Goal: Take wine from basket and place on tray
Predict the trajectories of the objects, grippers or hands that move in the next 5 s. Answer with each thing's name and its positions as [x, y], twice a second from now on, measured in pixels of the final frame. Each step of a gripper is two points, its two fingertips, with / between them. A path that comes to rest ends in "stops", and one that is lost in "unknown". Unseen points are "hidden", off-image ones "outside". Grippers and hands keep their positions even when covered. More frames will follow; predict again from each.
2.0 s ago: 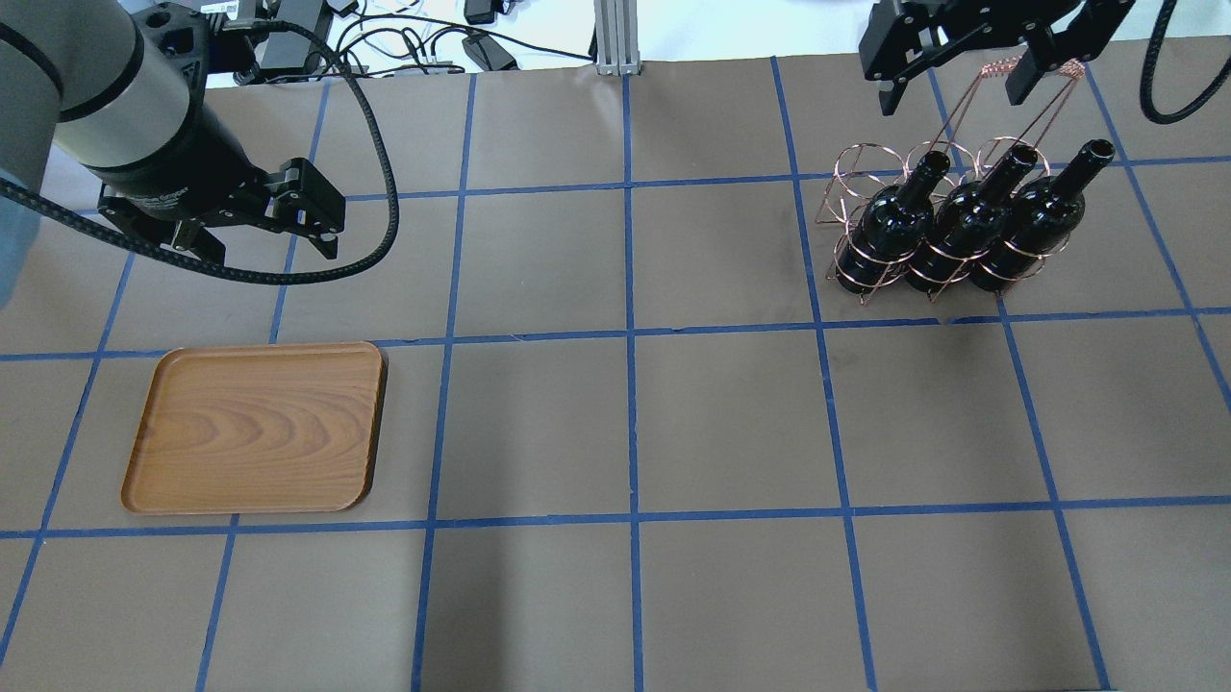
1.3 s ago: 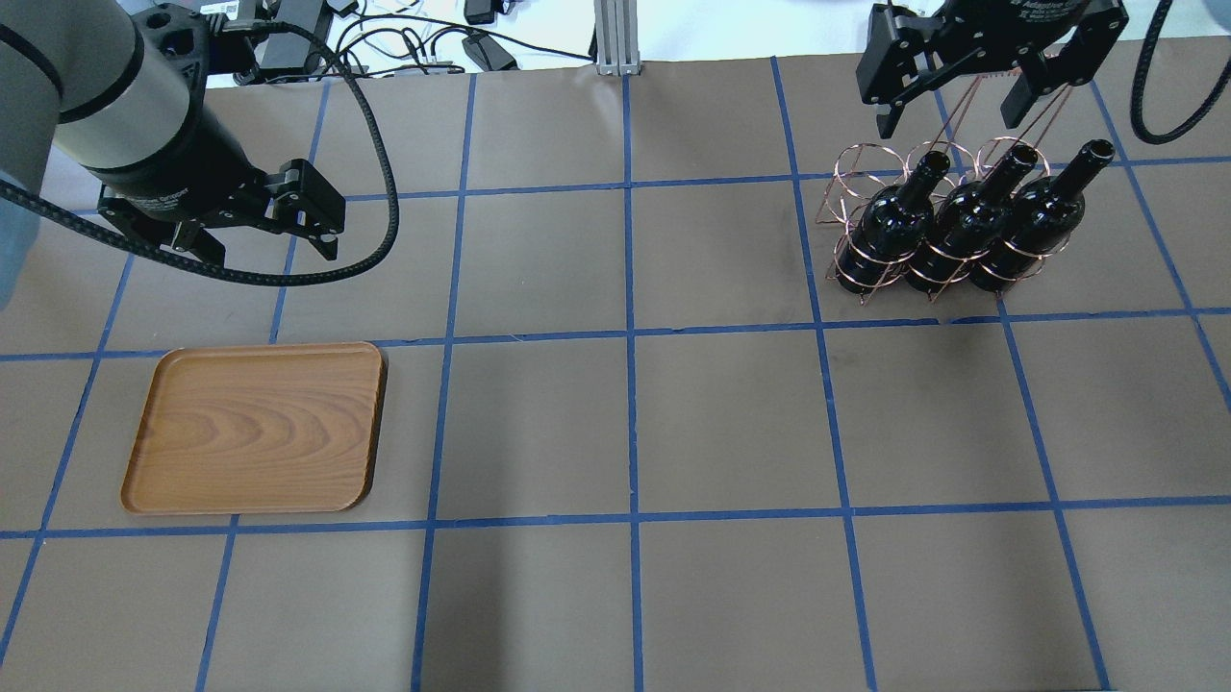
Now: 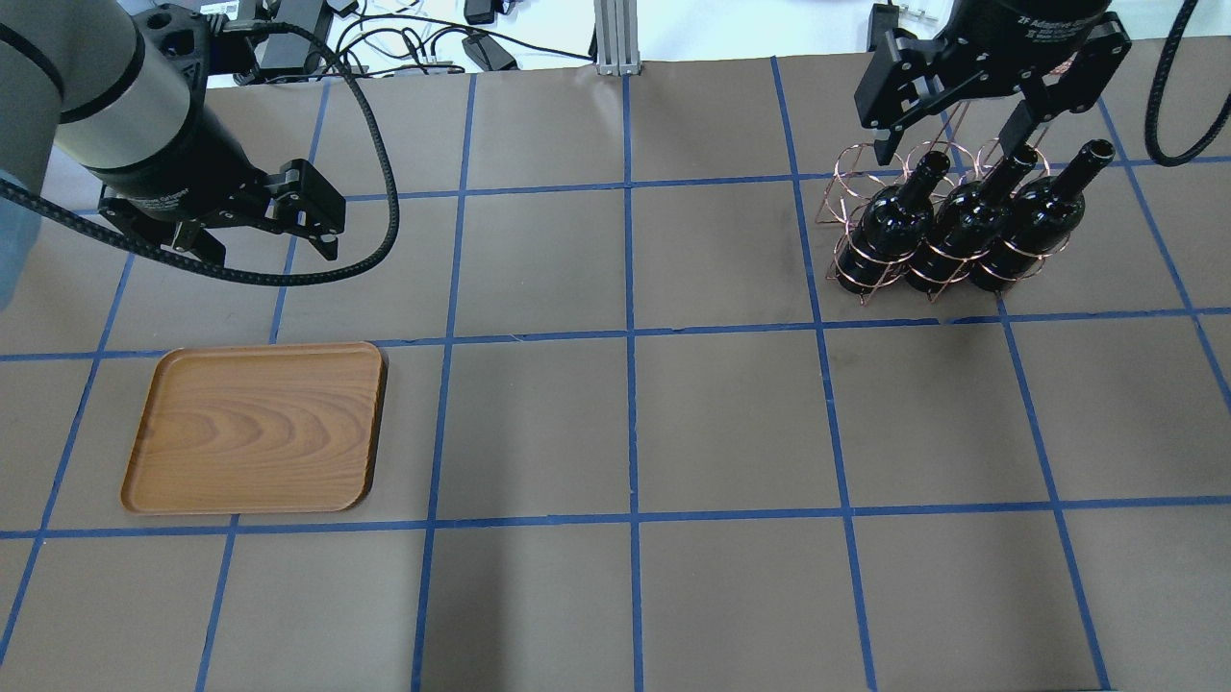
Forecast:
robot's right gripper: [885, 155]/[1001, 147] [890, 155]/[1007, 147] [890, 154]/[1006, 146] [902, 153]/[1018, 143] [973, 160]/[1079, 152] [986, 169]/[1080, 156] [987, 184]/[1065, 171] [983, 189]/[1052, 175] [980, 186]/[1045, 172] [983, 188]/[1038, 175] [990, 186]/[1025, 178]

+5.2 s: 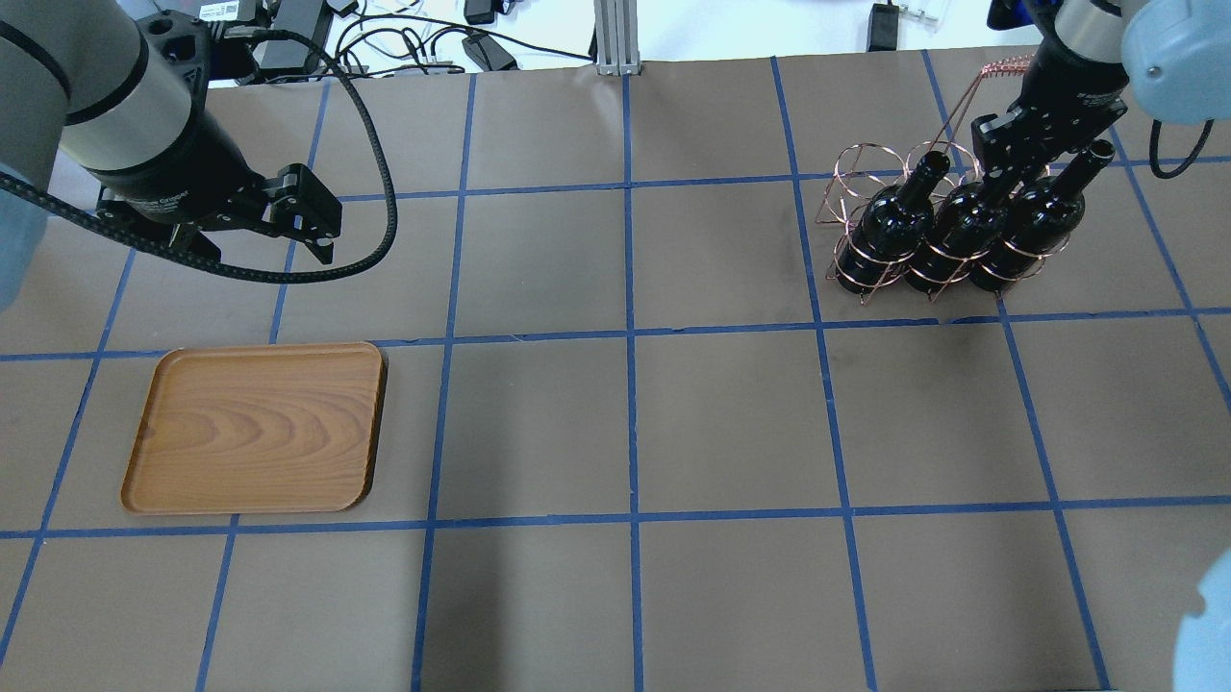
dark wine bottle: [969, 223] [989, 202] [1009, 182] [1018, 189] [901, 248] [712, 309] [574, 359] [549, 384] [546, 391] stops
robot's left gripper: [224, 263]/[327, 254] [225, 264]/[328, 255] [229, 269]/[331, 261] [230, 269]/[331, 261] [225, 272]/[327, 265] [218, 273]/[320, 265] [165, 270]/[268, 253] [124, 272]/[228, 250] [125, 280]/[229, 257] [127, 296]/[230, 273] [141, 295]/[242, 273]
robot's right gripper: [992, 183]/[1024, 176] [999, 167]/[1028, 160] [1028, 127]/[1060, 120] [1095, 103]/[1138, 96] [957, 166]/[1005, 165] [694, 242]/[736, 245] [544, 314]/[578, 319] [521, 345]/[552, 352] [519, 353]/[550, 359] [497, 346]/[557, 359] [514, 245]/[612, 261]

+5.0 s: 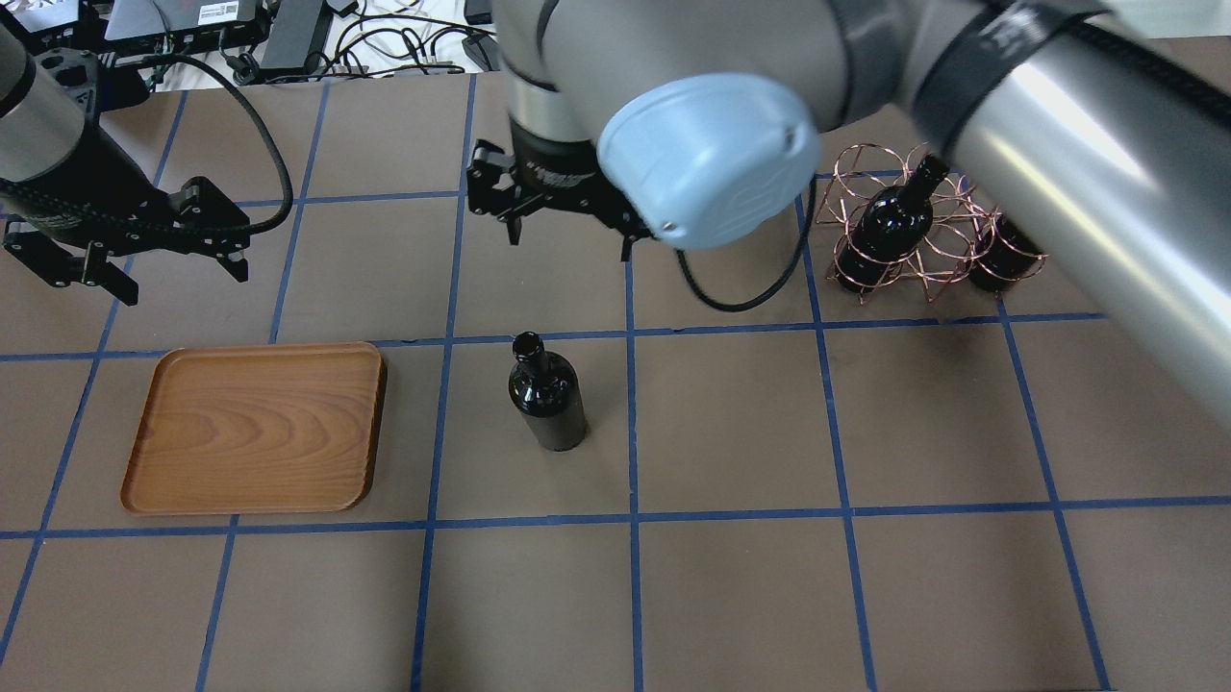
dark wine bottle: [546, 394] [546, 394] [546, 394] [546, 394] [546, 394] [546, 394] [546, 394] [546, 394] [546, 394] [530, 378] [478, 348]
robot's left gripper: [144, 295]/[245, 273] [243, 288]/[343, 279] [380, 312]/[480, 314] [439, 332]/[535, 336] [475, 338]/[564, 344] [491, 350]/[569, 355] [505, 359]/[564, 363] [505, 362]/[562, 367] [507, 368]/[558, 373] [516, 370]/[546, 372] [450, 317]/[481, 318]
robot's right gripper: [527, 236]/[627, 252] [735, 166]/[849, 169] [881, 149]/[1002, 141] [879, 175]/[997, 169] [860, 177]/[975, 173] stops

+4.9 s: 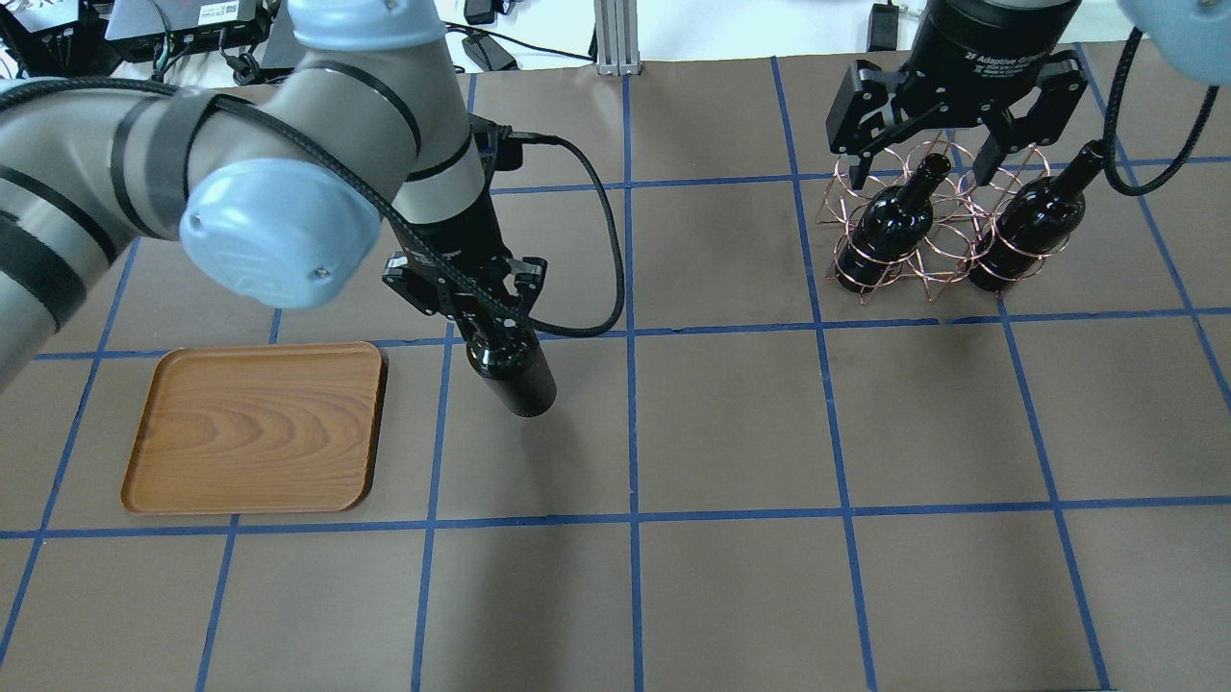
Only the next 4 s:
dark wine bottle: [508, 358] [360, 311] [263, 343] [208, 374] [201, 389] stops
robot's left gripper: [473, 332]/[504, 334] [305, 270]/[338, 272] [173, 301]/[203, 303] [127, 339]/[156, 340] [132, 351]/[160, 352] [135, 351]/[163, 352] [100, 328]/[179, 328] [116, 266]/[216, 256] [221, 207]/[320, 195]

